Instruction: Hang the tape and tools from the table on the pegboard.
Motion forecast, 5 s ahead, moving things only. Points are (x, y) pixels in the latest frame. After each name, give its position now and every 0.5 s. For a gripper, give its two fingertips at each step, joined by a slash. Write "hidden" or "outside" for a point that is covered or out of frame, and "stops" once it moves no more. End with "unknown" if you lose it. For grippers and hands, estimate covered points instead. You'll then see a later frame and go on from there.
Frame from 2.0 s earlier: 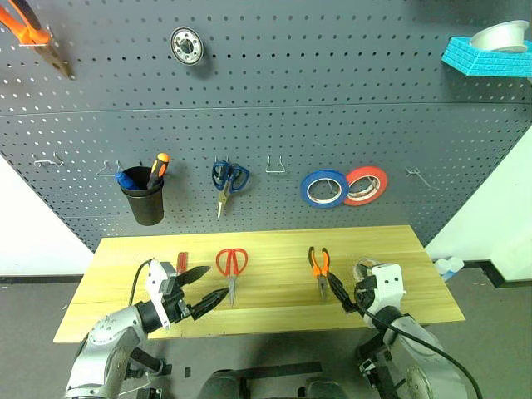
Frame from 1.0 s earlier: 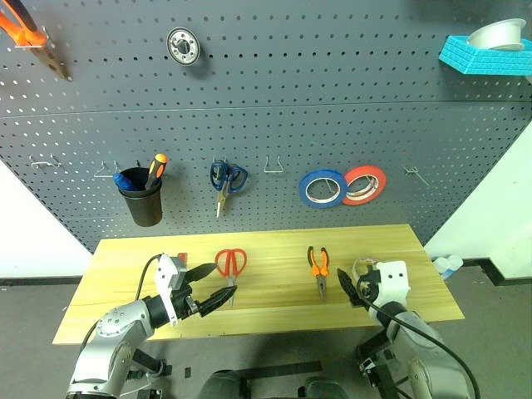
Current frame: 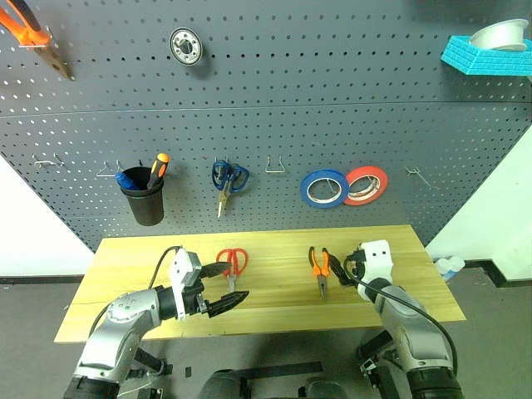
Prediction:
white tape roll: (368, 271) hidden hidden hidden (367, 258) (369, 254) (370, 252) (370, 251) (371, 251) (373, 254) (386, 255)
orange and black needle-nose pliers: (320, 271) (320, 271) (318, 268) (316, 263) (318, 259) (320, 254) (319, 252) (319, 250) (321, 249) (321, 249) (321, 254)
left gripper: (232, 264)/(249, 292) (233, 266)/(247, 296) (237, 267)/(251, 298) (240, 268)/(254, 301) (237, 276)/(251, 309) (231, 280)/(247, 313) (232, 283)/(248, 317) (232, 285)/(249, 320) (232, 285)/(249, 319) (233, 274)/(251, 307) (238, 255)/(255, 285)
right gripper: (327, 254)/(359, 249) (332, 250)/(363, 247) (337, 258)/(368, 253) (340, 264)/(370, 257) (346, 269)/(376, 262) (347, 265)/(377, 258) (347, 262)/(378, 256) (346, 257)/(375, 252) (353, 253)/(366, 251) (357, 252)/(365, 250) (371, 255)/(378, 253)

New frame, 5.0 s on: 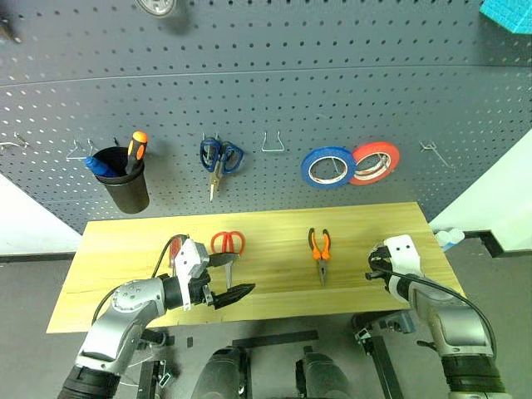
white tape roll: (386, 255) (402, 234) (427, 214) (452, 193) (441, 178) (428, 171) (426, 172) (425, 172) (422, 172) (424, 172) (439, 179)
left gripper: (238, 255)/(255, 285) (243, 239)/(259, 268) (243, 238)/(260, 266) (244, 237)/(260, 265) (244, 238)/(259, 266) (240, 244)/(256, 273) (237, 235)/(255, 264) (234, 208)/(256, 237) (237, 208)/(258, 237) stops
right gripper: (371, 255)/(378, 253) (384, 239)/(391, 237) (405, 217)/(414, 215) (426, 194)/(436, 193) (415, 179)/(426, 180) (403, 171)/(414, 173) (401, 173)/(412, 174) (401, 173)/(411, 175) (399, 173)/(410, 175) (401, 173)/(411, 175) (414, 180)/(425, 181)

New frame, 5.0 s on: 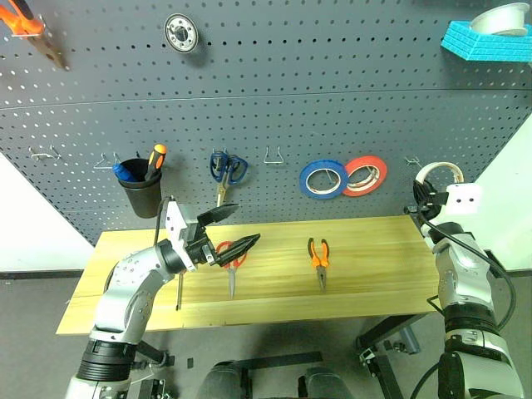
white tape roll: (439, 179) (428, 177) (417, 173) (420, 178) (421, 178) (424, 173) (434, 164) (442, 157) (441, 150) (445, 147) (443, 145)
orange and black needle-nose pliers: (319, 263) (320, 263) (321, 263) (322, 263) (321, 263) (322, 260) (323, 253) (323, 248) (320, 244) stops
left gripper: (239, 204)/(260, 234) (239, 207)/(260, 238) (237, 209)/(259, 239) (234, 207)/(257, 237) (231, 215)/(253, 245) (223, 237)/(246, 266) (219, 254)/(243, 281) (217, 264)/(243, 291) (219, 272)/(246, 299) (220, 277)/(247, 304) (222, 279)/(249, 307)
right gripper: (414, 180)/(425, 181) (405, 179)/(415, 179) (396, 176)/(407, 176) (388, 179)/(419, 175) (381, 198)/(416, 193) (360, 226)/(394, 220) (328, 229)/(360, 223) (303, 229)/(334, 223) (301, 228)/(331, 223) (296, 233)/(330, 229) (300, 235)/(332, 233)

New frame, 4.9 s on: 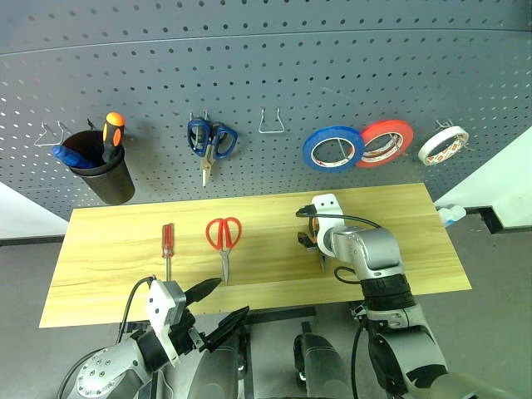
white tape roll: (443, 145) (444, 144) (447, 141) (448, 139) (451, 139) (452, 140) (443, 148) (434, 157) (432, 170) (432, 178) (433, 180)
orange and black needle-nose pliers: (320, 240) (320, 240) (321, 237) (322, 236) (323, 236) (327, 238) (339, 245) (349, 249) (346, 210) (340, 164) (321, 125)
left gripper: (222, 279)/(249, 307) (222, 279)/(249, 307) (222, 282)/(249, 311) (221, 284)/(248, 313) (220, 279)/(248, 307) (219, 270)/(246, 298) (215, 259)/(240, 287) (211, 249)/(237, 276) (203, 245)/(231, 272) stops
right gripper: (298, 234)/(332, 233) (307, 235)/(334, 234) (308, 237)/(334, 235) (312, 238)/(329, 235) (315, 239)/(329, 235) (318, 242)/(333, 238) (329, 250)/(344, 245) (338, 254)/(354, 248) (336, 217)/(352, 210) (328, 171)/(347, 166) (307, 134)/(325, 130)

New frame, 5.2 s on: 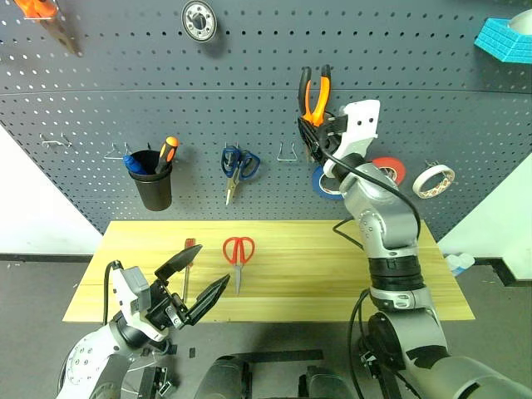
white tape roll: (433, 181) (434, 181) (433, 174) (435, 166) (435, 165) (434, 163) (436, 163) (442, 163) (440, 167) (431, 172) (427, 176)
orange and black needle-nose pliers: (313, 110) (303, 89) (296, 90) (293, 90) (288, 97) (282, 112) (282, 127) (285, 127) (289, 130) (283, 136) (282, 142)
left gripper: (202, 245)/(229, 274) (204, 251)/(230, 281) (201, 245)/(230, 276) (198, 243)/(228, 275) (199, 241)/(229, 272) (201, 238)/(231, 269) (205, 236)/(234, 267) (213, 234)/(241, 265) (219, 230)/(245, 260) (223, 227)/(249, 258) (216, 236)/(243, 259)
right gripper: (298, 119)/(317, 116) (287, 96)/(306, 98) (279, 95)/(298, 99) (276, 95)/(295, 98) (271, 98)/(295, 98) (262, 102)/(297, 96) (260, 103)/(297, 94) (269, 110)/(307, 98) (282, 126)/(319, 112) (296, 141)/(332, 126) (302, 175)/(333, 152)

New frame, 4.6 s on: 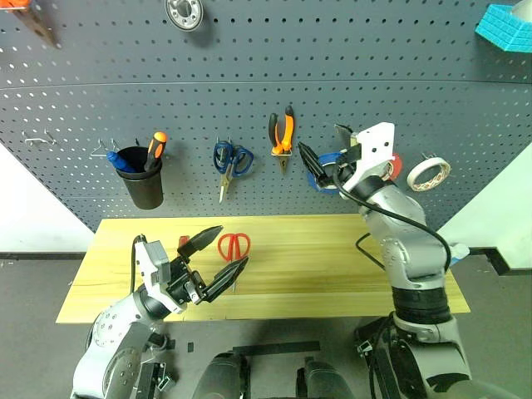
left gripper: (223, 227)/(249, 257) (215, 239)/(242, 259) (207, 250)/(235, 261) (208, 262)/(242, 264) (206, 267)/(241, 266) (202, 268)/(239, 266) (205, 268)/(243, 266) (211, 268)/(248, 264) (215, 267)/(253, 263) (214, 267)/(252, 263) (219, 266)/(242, 263)
right gripper: (299, 142)/(335, 125) (302, 183)/(332, 159) (305, 224)/(329, 193) (303, 236)/(325, 203) (300, 242)/(321, 209) (299, 244)/(320, 213) (297, 244)/(319, 213) (295, 247)/(318, 215) stops

